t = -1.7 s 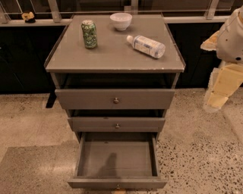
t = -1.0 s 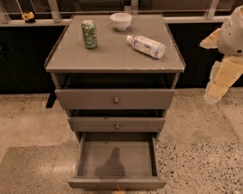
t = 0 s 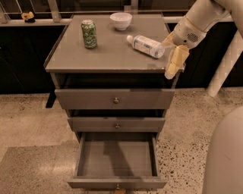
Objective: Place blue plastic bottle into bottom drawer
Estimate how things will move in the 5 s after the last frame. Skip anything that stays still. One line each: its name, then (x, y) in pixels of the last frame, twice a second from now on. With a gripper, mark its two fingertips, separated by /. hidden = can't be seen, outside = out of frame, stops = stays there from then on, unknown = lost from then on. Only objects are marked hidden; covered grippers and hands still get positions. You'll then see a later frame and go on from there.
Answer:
robot gripper with yellow fingers: (168, 77)/(161, 45) (165, 75)/(158, 44) (162, 74)/(155, 43) (158, 71)/(153, 40) (155, 68)/(151, 38) (150, 66)/(146, 36) (141, 67)/(138, 38) (136, 65)/(133, 35) (136, 57)/(136, 25) (139, 54)/(139, 20) (140, 59)/(142, 26)

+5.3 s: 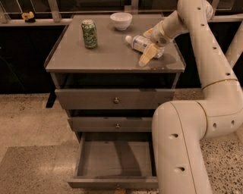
clear plastic bottle with blue label: (146, 46) (145, 46) (144, 46) (142, 48) (138, 51) (138, 51) (138, 51) (150, 49) (162, 47) (187, 33) (196, 28)
robot gripper with yellow fingers: (141, 64)/(144, 34) (140, 65)/(142, 36) (139, 66)/(140, 36) (137, 64)/(139, 40) (136, 63)/(138, 43) (136, 62)/(138, 43) (136, 61)/(138, 44) (147, 59)/(149, 42) (159, 57)/(160, 40) (181, 44)/(184, 23) (188, 39)/(193, 17)

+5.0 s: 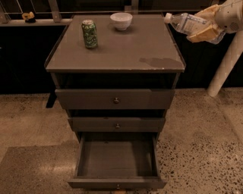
clear plastic bottle with blue label: (196, 28) (200, 24) (220, 8) (229, 15) (230, 20) (228, 49) (226, 89) (219, 96) (200, 118) (186, 134) (179, 135)
robot gripper with yellow fingers: (188, 39)/(193, 17) (194, 36)/(198, 13) (216, 24)/(223, 0) (224, 32)/(231, 4) (226, 38)/(232, 8) (228, 68)/(232, 34) (227, 106)/(230, 75) (221, 112)/(223, 83) (204, 133)/(203, 106) (189, 146)/(187, 122) (182, 147)/(179, 124)

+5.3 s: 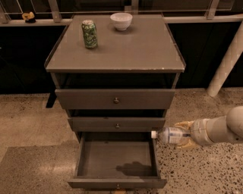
clear plastic bottle with blue label: (174, 136) (165, 121) (162, 116) (156, 130) (148, 146) (148, 149) (145, 158) (143, 163) (142, 163) (140, 162) (136, 160)
robot gripper with yellow fingers: (177, 147)/(175, 125) (166, 131)/(167, 113) (162, 125)/(164, 108) (156, 138)/(158, 122) (148, 155)/(151, 140) (147, 157)/(150, 142) (145, 166)/(148, 152) (142, 170)/(147, 157) (141, 171)/(146, 157) (139, 169)/(143, 155) (136, 166)/(139, 153)

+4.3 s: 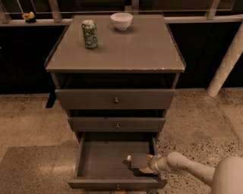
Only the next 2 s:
clear plastic bottle with blue label: (141, 163) (137, 160) (134, 159) (132, 157) (129, 156)
robot gripper with yellow fingers: (140, 170)/(145, 156) (137, 167)/(141, 154) (134, 165)/(137, 153) (131, 163)/(134, 151) (128, 161)/(131, 150)

